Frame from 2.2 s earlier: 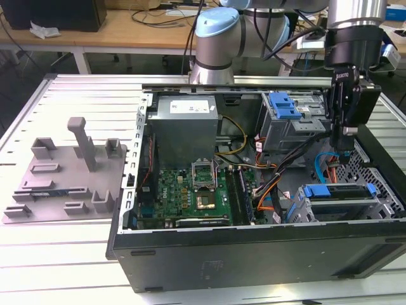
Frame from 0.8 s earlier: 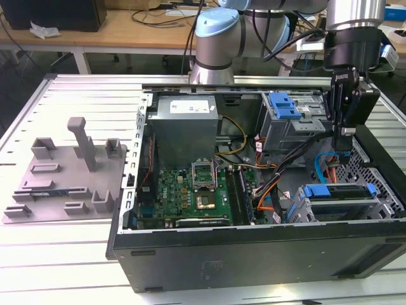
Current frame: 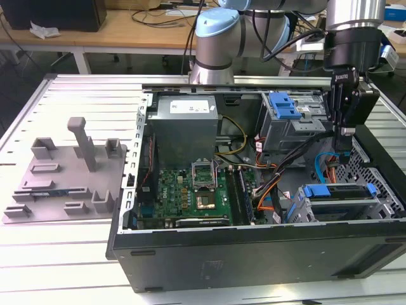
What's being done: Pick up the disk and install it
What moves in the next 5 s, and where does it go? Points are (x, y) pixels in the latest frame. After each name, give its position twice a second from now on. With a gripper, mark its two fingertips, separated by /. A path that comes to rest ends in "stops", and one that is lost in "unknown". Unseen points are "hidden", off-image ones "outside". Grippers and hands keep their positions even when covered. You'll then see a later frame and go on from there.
black power connector with coloured wires: (339, 149) (343, 152) (346, 155) (350, 158) (352, 161) (353, 163) (352, 164) (352, 165) (353, 167) (354, 169) (355, 171)
gripper: (343, 148)/(345, 148) (346, 147)/(349, 148) (350, 154)/(353, 155) (351, 155)/(353, 157) (356, 157)/(358, 159) (354, 159)/(356, 161) (352, 159)/(354, 162) (353, 160)/(355, 162) (354, 161)/(356, 163) (356, 164)/(358, 166) (358, 166)/(360, 169)

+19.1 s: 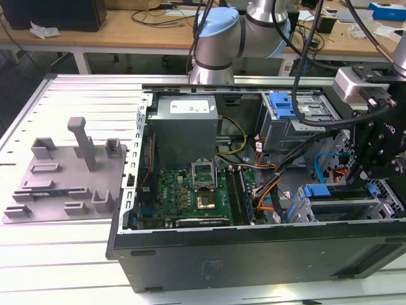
gripper: (356, 178)/(358, 182) (356, 179)/(358, 183) (355, 180)/(357, 183) (355, 181)/(357, 184) (354, 182)/(356, 185) (353, 177)/(359, 187) (360, 166)/(367, 177) (362, 164)/(369, 174) (362, 164)/(369, 174) (362, 163)/(369, 174) (360, 161)/(367, 170)

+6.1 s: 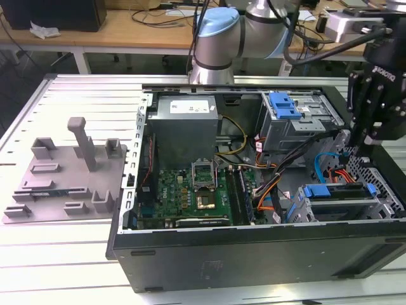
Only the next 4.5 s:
gripper: (358, 145)/(365, 153) (352, 146)/(358, 155) (349, 149)/(355, 157) (349, 150)/(355, 159) (350, 154)/(353, 158) (351, 155)/(352, 157) (348, 153)/(354, 161) (345, 153)/(351, 161) stops

